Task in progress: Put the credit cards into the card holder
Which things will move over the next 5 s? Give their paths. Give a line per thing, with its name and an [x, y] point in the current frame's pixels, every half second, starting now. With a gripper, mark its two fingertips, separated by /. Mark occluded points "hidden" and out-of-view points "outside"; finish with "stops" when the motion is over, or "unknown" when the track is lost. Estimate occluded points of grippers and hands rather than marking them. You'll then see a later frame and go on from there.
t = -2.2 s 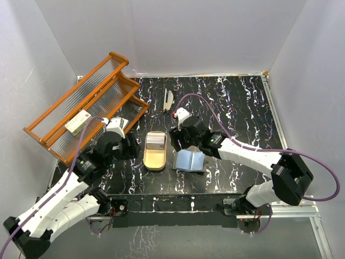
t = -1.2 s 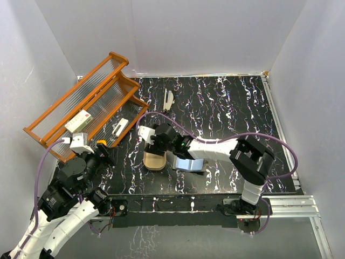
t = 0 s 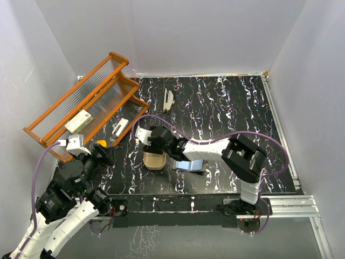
card holder with blue sleeves: [190, 161] [190, 161] [190, 161] [190, 161] [190, 161] [190, 161] [190, 163] [190, 165] [190, 166] stops
silver credit card: hidden hidden hidden hidden [192, 148] [194, 149] [196, 153] [199, 155] [199, 159] [198, 162] [197, 164]
robot's left gripper: [99, 148]/[114, 146] [99, 148]/[114, 146] [99, 148]/[115, 145] [115, 146]/[128, 147] [142, 153]/[150, 154] [148, 166]/[154, 166] [148, 163]/[154, 163] [146, 163]/[153, 162] [154, 160]/[160, 160] [168, 169]/[169, 169] [172, 173]/[172, 173]
robot's right gripper: [155, 144]/[158, 132] [155, 141]/[158, 134] [156, 141]/[157, 139] [159, 137]/[159, 135] [187, 137]/[188, 137] [188, 137]/[189, 137] [186, 142]/[187, 142] [187, 145]/[188, 145] [190, 149]/[191, 149] [195, 160]/[196, 160] [194, 164]/[195, 164]

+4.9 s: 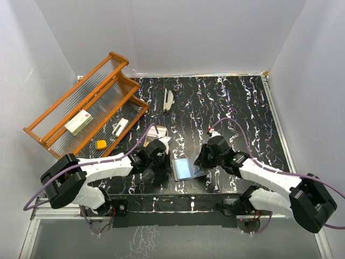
card holder with blue sleeves: [189, 168] [190, 168] [191, 168] [192, 169] [192, 169] [193, 169] [194, 169] stops
robot's right gripper: [195, 163]/[196, 163] [193, 165]/[195, 165] [193, 165]/[194, 165] [197, 166]/[201, 167] [196, 168]/[199, 168] [194, 168]/[198, 169] [195, 168]/[202, 168] [195, 171]/[199, 171] [193, 173]/[197, 173] [191, 171]/[199, 171] [194, 168]/[204, 169]

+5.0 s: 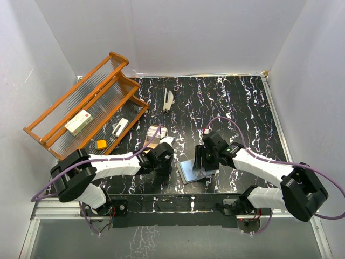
silver credit card: [199, 171] [199, 171] [199, 171] [197, 171] [195, 171] [194, 171] [192, 172] [189, 172] stops
robot's left gripper: [170, 169]/[171, 169] [175, 167]/[176, 168] [176, 170]/[177, 170] [176, 170]/[177, 170] [176, 167]/[178, 167] [175, 168]/[177, 168] [176, 169]/[177, 169] [176, 168]/[177, 169] [172, 163]/[176, 164] [155, 154]/[165, 155] [131, 150]/[146, 152]
robot's right gripper: [194, 168]/[204, 169] [195, 165]/[206, 165] [193, 165]/[204, 164] [189, 165]/[199, 165] [189, 161]/[200, 161] [190, 165]/[200, 165] [186, 165]/[196, 166] [184, 167]/[193, 167] [188, 165]/[198, 165] [184, 146]/[194, 144] [172, 138]/[182, 133]

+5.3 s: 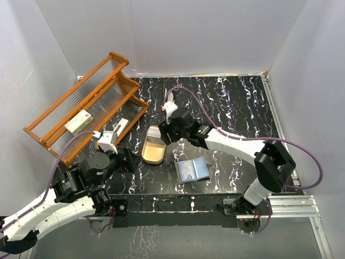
robot's left gripper: [125, 154]/[141, 156] [123, 153]/[139, 156] [122, 153]/[138, 156] [122, 153]/[137, 155] [122, 152]/[137, 155] [122, 152]/[137, 155] [122, 152]/[137, 155] [122, 153]/[138, 155] [124, 154]/[140, 156] [137, 157]/[146, 157] [153, 151]/[158, 152]
robot's right gripper: [161, 138]/[170, 131] [154, 138]/[162, 129] [155, 142]/[162, 130] [158, 139]/[164, 130] [157, 138]/[162, 130] [158, 136]/[161, 132] [158, 136]/[160, 134] [156, 139]/[157, 137] [159, 139]/[160, 138] [163, 143]/[164, 142] [163, 148]/[164, 147]

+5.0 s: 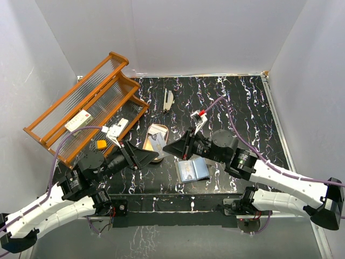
card holder with blue sleeves: [193, 169] [193, 169] [193, 169] [193, 169] [193, 169] [188, 170] [181, 172] stops
silver credit card: [187, 171] [187, 171] [187, 171] [187, 171] [187, 171] [181, 171] [174, 172] stops
silver credit card: [159, 146] [158, 146] [158, 149] [169, 157] [178, 164] [174, 164] [172, 165] [178, 169] stops
robot's left gripper: [153, 151]/[158, 152] [157, 150]/[157, 150] [156, 153]/[156, 153] [166, 162]/[167, 162] [175, 167]/[176, 167] [169, 167]/[170, 167] [167, 167]/[168, 167] [177, 170]/[177, 170] [176, 169]/[177, 169] [173, 172]/[174, 172] [173, 171]/[174, 171]
robot's right gripper: [163, 147]/[164, 147] [163, 148]/[164, 148] [171, 148]/[177, 147] [195, 158]/[205, 157] [202, 161]/[213, 159] [202, 167]/[208, 166] [195, 168]/[199, 168] [196, 166]/[201, 166] [198, 164]/[201, 164] stops

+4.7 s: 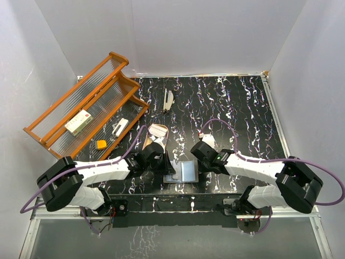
robot's left gripper: [174, 171]/[175, 171] [172, 169]/[173, 168] [174, 170]/[175, 170] [175, 170]/[176, 170] [175, 170]/[176, 170] [175, 172]/[175, 172] [174, 173]/[175, 173] [177, 172]/[178, 172] [178, 173]/[181, 172] [172, 169]/[180, 168] [170, 166]/[180, 165]
robot's right gripper: [200, 167]/[202, 167] [199, 166]/[201, 166] [193, 157]/[197, 157] [189, 159]/[192, 159] [193, 164]/[195, 164] [194, 165]/[196, 165] [193, 165]/[196, 165] [194, 165]/[196, 165] [193, 167]/[196, 167] [192, 166]/[200, 167] [189, 168]/[198, 168]

